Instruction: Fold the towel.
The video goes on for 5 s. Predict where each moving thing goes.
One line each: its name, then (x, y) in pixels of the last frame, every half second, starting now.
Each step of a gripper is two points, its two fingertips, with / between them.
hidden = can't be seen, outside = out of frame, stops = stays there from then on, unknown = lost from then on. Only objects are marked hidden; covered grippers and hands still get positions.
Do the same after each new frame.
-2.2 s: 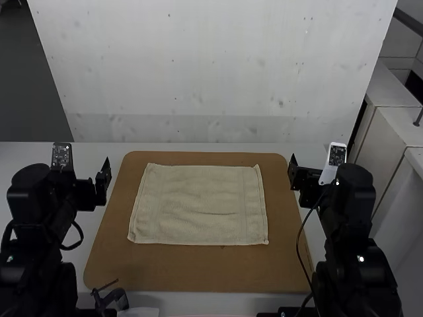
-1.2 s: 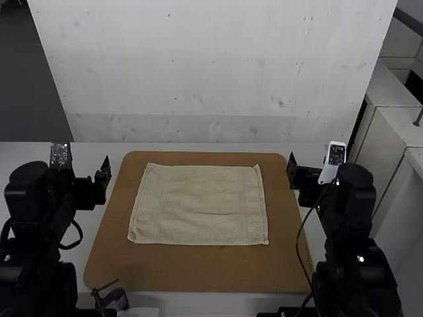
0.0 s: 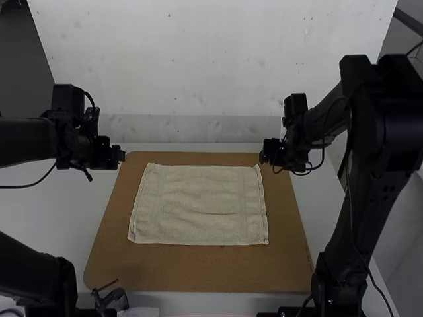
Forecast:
beige towel: (200, 205) (200, 205) (200, 205) (200, 205) (200, 205) (200, 204) (201, 202) (202, 192) (204, 177) (205, 178) (204, 188)
left gripper: (124, 159)/(100, 158) (126, 157)/(102, 157) (133, 169)/(112, 168) (144, 172)/(122, 171) (153, 172)/(137, 172) (154, 174)/(148, 173) (153, 166)/(150, 166) (152, 156)/(149, 155) (152, 145)/(148, 145) (147, 155)/(144, 154) (143, 178)/(140, 178)
right gripper: (261, 164)/(282, 166) (247, 174)/(267, 174) (257, 174)/(264, 174) (257, 174)/(261, 174) (257, 174)/(261, 174) (257, 174)/(261, 174) (257, 172)/(261, 171) (257, 163)/(261, 163) (258, 152)/(261, 152) (261, 162)/(264, 162) (264, 175)/(267, 175)

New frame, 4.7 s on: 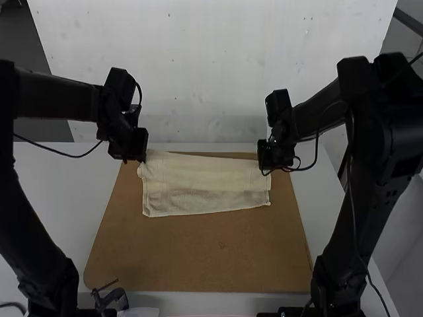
beige towel: (205, 182) (204, 192) (203, 196) (203, 197) (203, 197) (205, 197) (206, 197) (252, 192) (266, 189) (266, 187) (260, 187)
left gripper: (145, 164)/(141, 163) (142, 188)/(139, 188) (142, 197)/(138, 196) (144, 193)/(139, 192) (144, 164)/(120, 166) (139, 150)/(111, 149) (138, 147)/(110, 145) (138, 151)/(109, 149) (137, 153)/(108, 151) (136, 155)/(108, 153) (136, 156)/(107, 154)
right gripper: (262, 171)/(266, 171) (265, 178)/(268, 178) (263, 183)/(267, 183) (260, 186)/(264, 186) (258, 179)/(273, 179) (260, 192)/(273, 192) (263, 196)/(271, 195) (307, 190)/(315, 189) (303, 177)/(310, 176) (283, 168)/(291, 166) (264, 166)/(274, 165)

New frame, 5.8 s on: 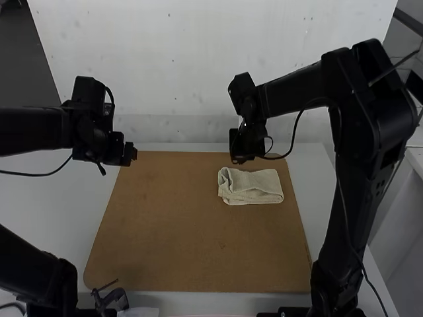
left gripper: (135, 159)/(107, 157) (135, 159)/(107, 157) (135, 158)/(108, 156) (136, 155)/(108, 153) (136, 155)/(108, 152) (137, 138)/(108, 134) (134, 120)/(100, 117) (121, 110)/(84, 107) (98, 102)/(57, 102) (89, 118)/(47, 122) (110, 151)/(72, 150)
right gripper: (233, 164)/(247, 162) (222, 189)/(230, 190) (214, 192)/(222, 192) (238, 149)/(254, 148) (278, 149)/(301, 152) (293, 139)/(319, 143) (285, 143)/(316, 147) (289, 141)/(323, 145) (293, 139)/(328, 143) (293, 141)/(328, 145) (292, 146)/(327, 150)

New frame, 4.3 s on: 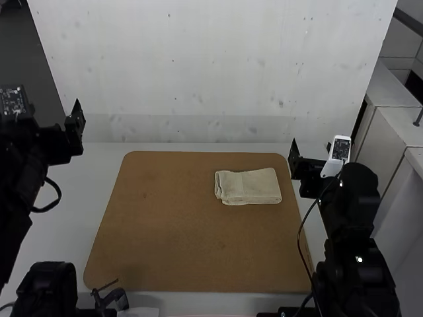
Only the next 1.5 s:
left gripper: (77, 98)/(32, 104) (108, 149)/(69, 149) (113, 155)/(76, 152) (118, 160)/(83, 154)
right gripper: (294, 138)/(329, 142) (292, 145)/(327, 149) (292, 148)/(327, 152) (291, 150)/(327, 154)

